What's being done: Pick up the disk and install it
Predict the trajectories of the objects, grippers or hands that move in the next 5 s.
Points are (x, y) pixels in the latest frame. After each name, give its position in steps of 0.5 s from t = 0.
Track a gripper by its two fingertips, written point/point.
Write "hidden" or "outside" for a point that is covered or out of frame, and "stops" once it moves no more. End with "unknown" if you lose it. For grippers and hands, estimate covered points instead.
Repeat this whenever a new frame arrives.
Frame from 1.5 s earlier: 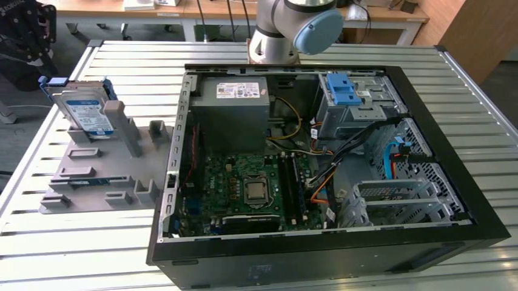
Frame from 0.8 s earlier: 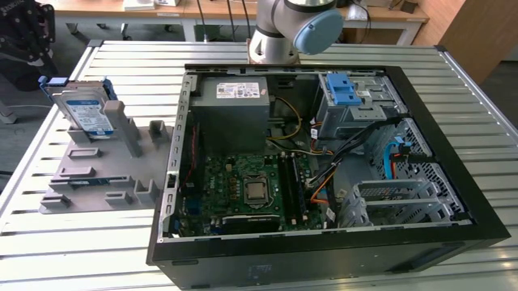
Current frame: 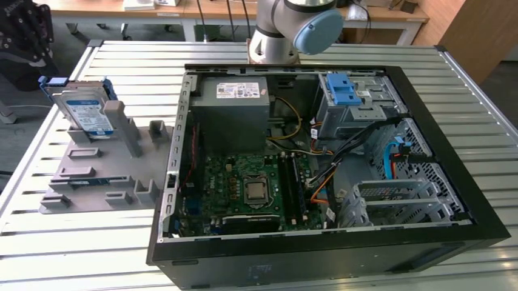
gripper: (52, 75)/(52, 75) (53, 75)/(53, 75) (53, 75)/(53, 75) (53, 75)/(53, 75) (54, 75)/(53, 76) (55, 74)/(52, 80) (56, 70)/(47, 85) stops

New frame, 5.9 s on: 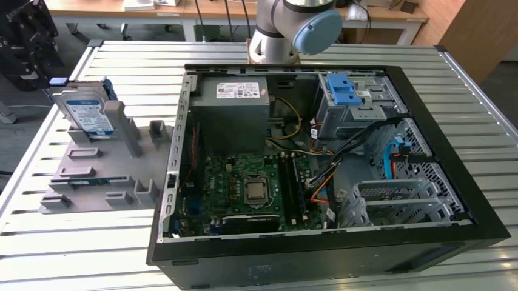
gripper: (58, 67)/(45, 87) (58, 69)/(44, 88) (59, 70)/(45, 90) (60, 72)/(47, 92) (61, 73)/(48, 92) (61, 73)/(48, 92) (61, 72)/(48, 92) (62, 72)/(49, 92) (63, 74)/(50, 94) (65, 78)/(53, 98) (66, 81)/(54, 100)

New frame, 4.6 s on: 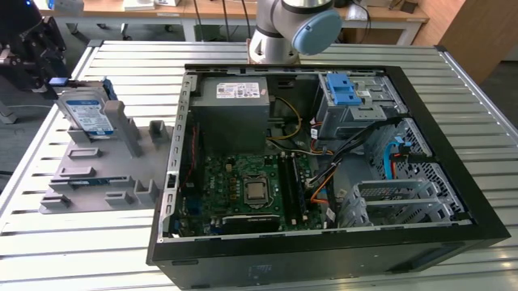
gripper: (65, 79)/(53, 98) (66, 82)/(55, 99) (66, 84)/(56, 100) (66, 85)/(57, 99) (66, 86)/(57, 99) (66, 86)/(58, 99) (67, 87)/(58, 101) stops

